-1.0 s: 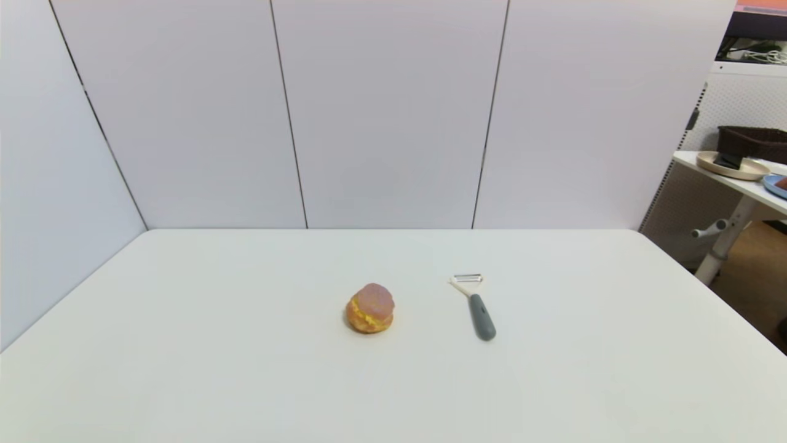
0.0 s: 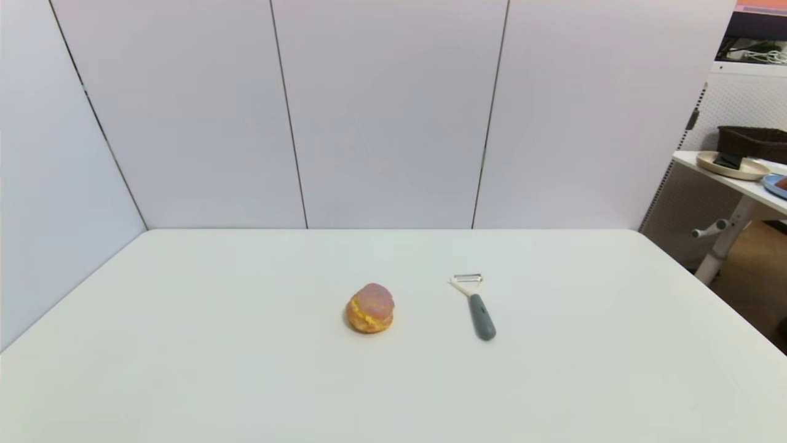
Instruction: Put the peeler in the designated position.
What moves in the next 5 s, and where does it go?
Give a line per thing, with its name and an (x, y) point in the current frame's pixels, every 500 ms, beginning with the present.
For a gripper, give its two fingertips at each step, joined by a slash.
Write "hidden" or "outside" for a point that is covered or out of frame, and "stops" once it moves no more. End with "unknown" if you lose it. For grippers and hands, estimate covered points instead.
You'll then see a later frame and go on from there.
peeler with gray handle: (476, 306) (476, 306) (476, 306) (476, 306) (476, 306) (476, 306) (476, 306) (476, 306) (476, 306) (473, 301) (445, 254)
robot's right gripper: outside outside outside (497, 59)/(522, 72) (446, 213)/(500, 210) (457, 278)/(518, 271) (458, 307)/(518, 300) (455, 317)/(514, 310) (462, 316)/(501, 311) (476, 312)/(485, 312) (459, 272)/(468, 271)

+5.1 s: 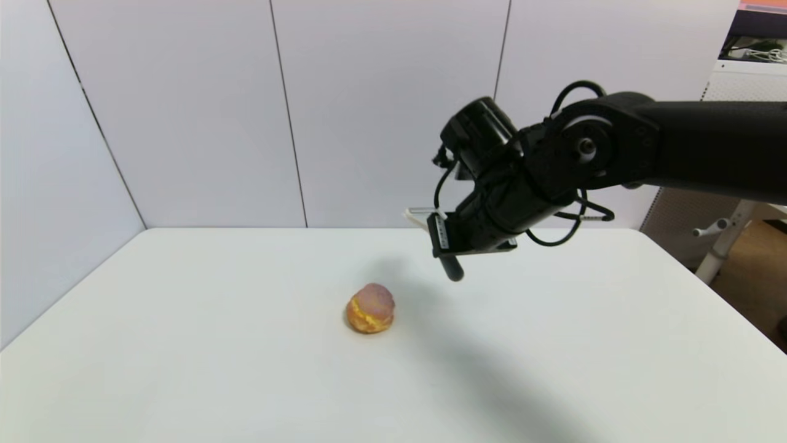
peeler with gray handle: (438, 241) (321, 241) (294, 272) (297, 296) (303, 309) (308, 322) stops
robot's right gripper: (435, 251)/(444, 250) (318, 249)/(329, 247) (283, 285)/(295, 282) (306, 306)/(316, 303) (310, 309)/(319, 306) (300, 314)/(335, 305) (299, 227)/(355, 225) (464, 93)/(508, 104) (647, 204)/(683, 187) (772, 419)/(627, 259) outside

